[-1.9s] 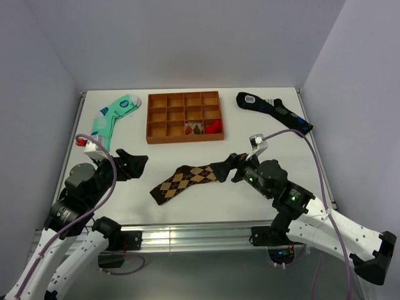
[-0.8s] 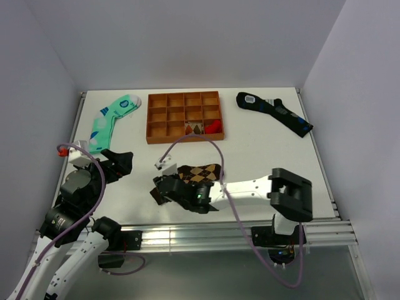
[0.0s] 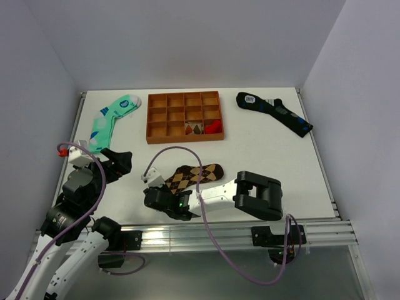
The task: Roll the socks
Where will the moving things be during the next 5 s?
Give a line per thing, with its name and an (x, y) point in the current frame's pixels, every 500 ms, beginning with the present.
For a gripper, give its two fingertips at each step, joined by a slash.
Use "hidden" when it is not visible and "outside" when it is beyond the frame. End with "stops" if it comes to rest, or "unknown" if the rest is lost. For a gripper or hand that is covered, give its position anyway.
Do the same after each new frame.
brown argyle sock: (186, 179) (185, 179) (190, 178) (188, 181) (178, 188) (180, 187) (181, 186) (182, 186) (183, 186) (184, 185) (188, 183)
robot's left gripper: (112, 160)/(129, 152) (112, 160)/(130, 152) (112, 160)/(130, 152) (112, 160)/(130, 152) (113, 160)/(131, 152) (113, 160)/(131, 152) (119, 160)/(137, 152) (140, 170)/(153, 163) (152, 174)/(167, 169) (161, 170)/(170, 168) (172, 181)/(175, 180)
robot's right gripper: (154, 197)/(160, 192) (154, 199)/(159, 195) (159, 196)/(160, 196) (161, 193)/(162, 192) (173, 184)/(174, 184) (191, 179)/(192, 179) (193, 177)/(195, 178) (196, 177)/(203, 178) (202, 181)/(207, 181) (203, 187)/(204, 188) (202, 172)/(204, 172)

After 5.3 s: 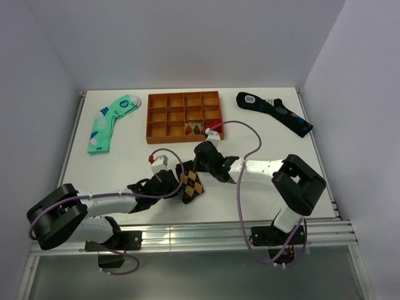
robot's left gripper: (177, 187)/(181, 186) (175, 172)/(181, 170) (184, 170)/(188, 169) (183, 168)/(188, 167) (178, 164)/(181, 163) (181, 184)/(183, 184) (184, 189)/(184, 189) (183, 189)/(183, 189) (177, 186)/(178, 186) (172, 183)/(174, 183) (173, 178)/(176, 178)
robot's right gripper: (194, 162)/(196, 162) (204, 167)/(206, 167) (197, 186)/(197, 186) (193, 183)/(195, 183) (190, 173)/(191, 173) (180, 174)/(181, 174) (183, 167)/(184, 167) (184, 166)/(186, 166) (190, 162)/(193, 162) (180, 187)/(184, 184) (182, 187)/(185, 184)

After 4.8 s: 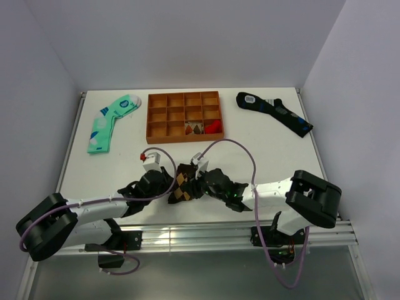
brown argyle sock: (184, 184) (183, 182) (184, 178) (186, 177) stops
robot's left gripper: (172, 180)/(175, 179) (171, 182)/(175, 182) (168, 188)/(177, 187) (170, 190)/(178, 189) (173, 189)/(183, 189) (179, 179)/(187, 181) (176, 184)/(186, 186) (176, 187)/(185, 189) (175, 191)/(184, 192) (179, 190)/(187, 191) (183, 191)/(186, 191)
robot's right gripper: (181, 186)/(185, 183) (185, 188)/(187, 186) (186, 183)/(189, 181) (187, 183)/(189, 182) (192, 178)/(194, 177) stops

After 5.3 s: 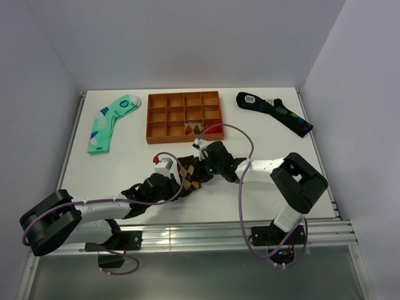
robot's left gripper: (184, 189)/(184, 189) (183, 191)/(183, 191) (180, 197)/(180, 197) (177, 197)/(177, 197) (179, 196)/(183, 195) (181, 187)/(188, 189) (190, 183)/(199, 188) (190, 183)/(199, 189) (191, 186)/(199, 193) stops
robot's right gripper: (191, 178)/(192, 178) (192, 182)/(193, 181) (191, 187)/(192, 187) (188, 185)/(190, 184) (187, 175)/(189, 174) (193, 171)/(194, 170) (189, 172)/(190, 172) (192, 184)/(193, 183) (194, 187)/(195, 187) (192, 179)/(193, 179) (195, 179)/(195, 179)

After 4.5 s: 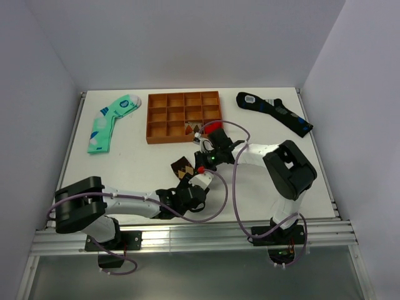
brown argyle sock: (188, 174) (188, 173) (188, 172) (188, 171) (188, 171) (188, 171) (188, 171) (189, 170) (188, 171) (191, 174) (195, 179)
robot's left gripper: (189, 185)/(198, 192) (189, 185)/(199, 193) (189, 184)/(200, 193) (189, 183)/(199, 193) (192, 182)/(202, 192) (196, 184)/(205, 194) (195, 182)/(202, 191) (196, 181)/(203, 189) (200, 183)/(203, 187) (202, 184)/(203, 185) (202, 186)/(203, 187)
robot's right gripper: (193, 180)/(193, 179) (195, 179)/(195, 179) (196, 175)/(197, 175) (197, 175)/(198, 175) (197, 175)/(198, 175) (197, 175)/(198, 175) (197, 175)/(198, 175) (198, 174)/(198, 174) (198, 174)/(198, 174) (198, 173)/(199, 173) (201, 164)/(203, 164)

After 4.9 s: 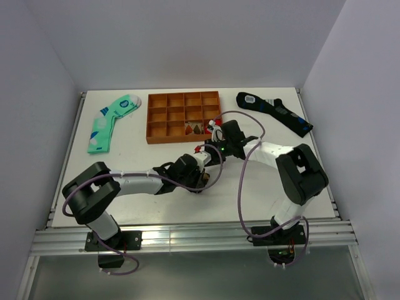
brown argyle sock: (196, 179) (191, 183) (186, 187) (184, 188) (184, 188) (184, 188) (183, 187) (181, 184) (180, 186) (180, 185) (180, 182)
robot's left gripper: (203, 186)/(203, 186) (196, 189)/(197, 189) (190, 194)/(190, 193) (190, 192)/(190, 192) (189, 193)/(190, 192) (189, 193)/(189, 193) (188, 193)/(189, 193) (183, 190)/(186, 188) (166, 185)/(172, 183) (168, 181)/(173, 179) (173, 174)/(177, 173)
robot's right gripper: (200, 166)/(203, 165) (206, 166)/(210, 166) (200, 169)/(203, 168) (196, 181)/(200, 180) (195, 178)/(200, 176) (194, 180)/(200, 178) (190, 183)/(196, 180) (192, 186)/(195, 184) (187, 199)/(191, 197) (187, 194)/(195, 190) (183, 194)/(190, 187)

